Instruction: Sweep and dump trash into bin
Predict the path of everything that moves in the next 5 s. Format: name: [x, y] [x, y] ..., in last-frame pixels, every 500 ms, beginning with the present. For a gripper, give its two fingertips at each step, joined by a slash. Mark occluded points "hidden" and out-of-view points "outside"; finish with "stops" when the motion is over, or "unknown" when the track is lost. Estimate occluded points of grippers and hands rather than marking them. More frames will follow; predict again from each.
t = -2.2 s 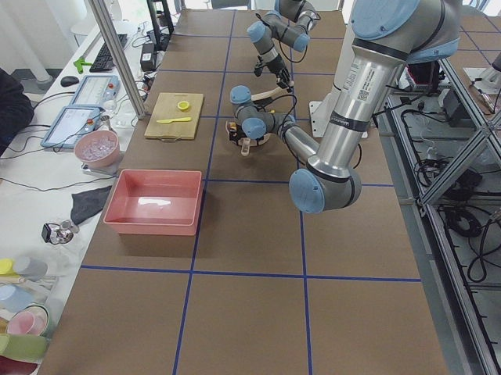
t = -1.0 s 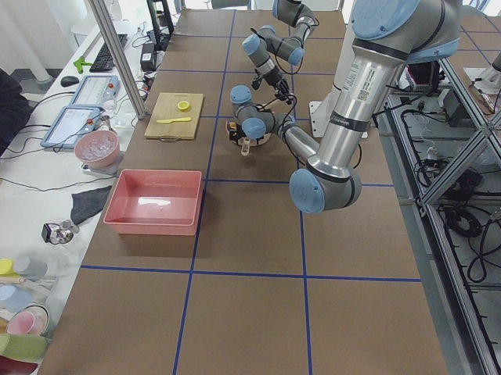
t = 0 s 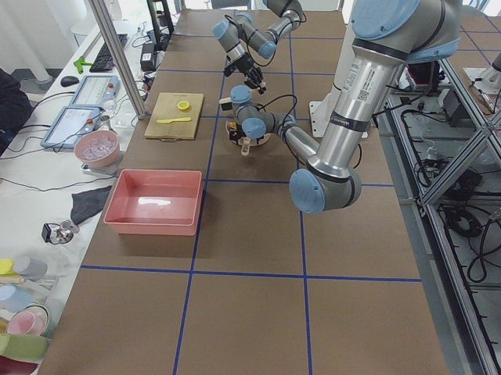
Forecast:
beige hand brush with black bristles: [237, 101] [241, 75] [244, 56] [247, 47] [249, 38] [251, 33] [252, 35] [253, 36] stops
robot's right gripper: [263, 93]/[265, 91] [270, 72]/[272, 70] [271, 46]/[271, 44] [272, 35]/[272, 32] [274, 31]/[274, 29] [275, 34]/[274, 32] [276, 35]/[276, 34] [277, 37]/[277, 36] [275, 39]/[275, 38] stops

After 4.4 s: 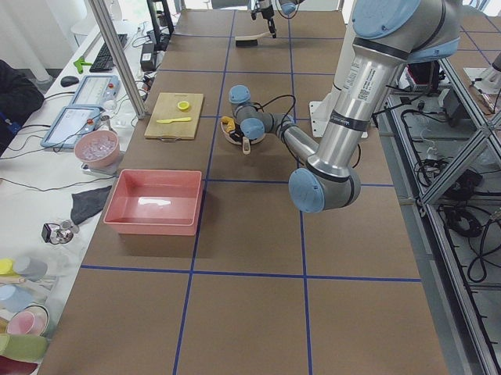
beige dustpan: [244, 134] [244, 132] [244, 131] [242, 125] [238, 115] [235, 104] [217, 116] [196, 132] [174, 149] [174, 154] [179, 158]
yellow corn cob: [239, 120] [239, 118] [239, 116] [237, 110] [234, 98] [231, 87] [213, 98] [191, 113] [170, 128] [166, 138] [166, 147]
tan ginger root: [234, 127] [234, 125] [233, 124] [232, 118] [228, 108] [225, 98] [206, 109] [183, 126] [161, 142] [162, 151] [168, 158]
robot's left gripper: [243, 145]/[250, 144] [243, 144]/[250, 143] [243, 142]/[250, 142] [243, 139]/[249, 139] [242, 131]/[249, 131] [238, 120]/[245, 119] [226, 106]/[233, 105] [202, 114]/[209, 112] [192, 156]/[199, 151] [209, 182]/[214, 175] [226, 178]/[229, 169]
robot's right gripper: [275, 40]/[275, 38] [275, 41]/[275, 37] [273, 40]/[274, 35] [270, 33]/[271, 28] [267, 17]/[268, 12] outside stops

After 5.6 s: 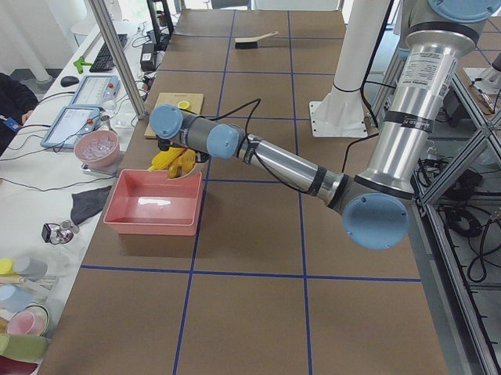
beige dustpan: [185, 162] [183, 159] [181, 155] [180, 149] [182, 133] [184, 117] [193, 108] [209, 104] [223, 106] [237, 120] [246, 129]
yellow corn cob: [167, 157] [159, 171] [152, 184] [146, 194] stops
tan ginger root: [175, 166] [169, 180] [163, 194] [158, 204] stops
golden-brown potato: [189, 159] [188, 179] [187, 199] [186, 214] stops
robot's left gripper: [210, 151]/[211, 142] [202, 143]/[201, 134] [203, 141]/[201, 132] [203, 139]/[202, 130] [208, 126]/[208, 116] [214, 118]/[218, 110] [209, 117]/[216, 113] [213, 107]/[221, 107] [228, 124]/[236, 124] [239, 136]/[246, 136] [240, 140]/[247, 141]
robot's right gripper: outside outside outside outside outside outside outside [263, 2]/outside stops

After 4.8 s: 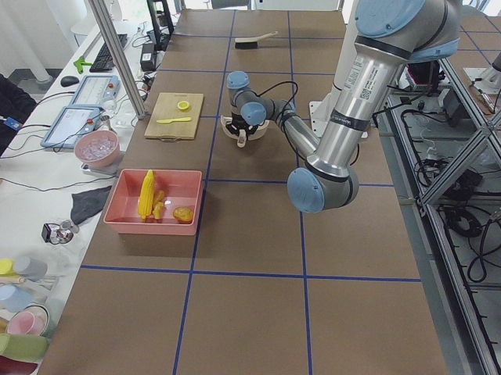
robot's left gripper: [240, 139]/[247, 139] [242, 143]/[249, 144] [243, 142]/[249, 142] [242, 142]/[249, 142] [242, 141]/[249, 141] [242, 142]/[248, 142] [238, 142]/[251, 142] [230, 133]/[249, 134] [203, 130]/[225, 132] [160, 158]/[187, 157] [166, 231]/[191, 215]

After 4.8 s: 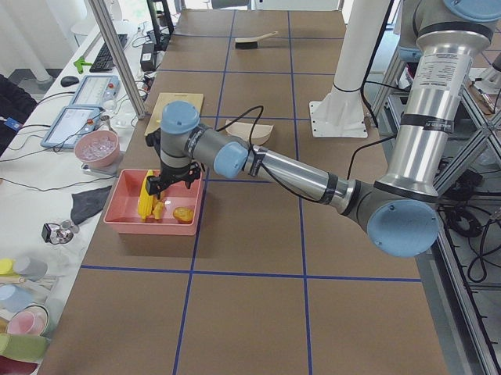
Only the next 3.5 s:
robot's left gripper: [159, 197]/[186, 188] [179, 258]/[199, 234] [190, 286]/[204, 257] [200, 291]/[206, 260] [196, 277]/[203, 247] [201, 278]/[207, 248] [205, 281]/[210, 250] [210, 285]/[215, 254]

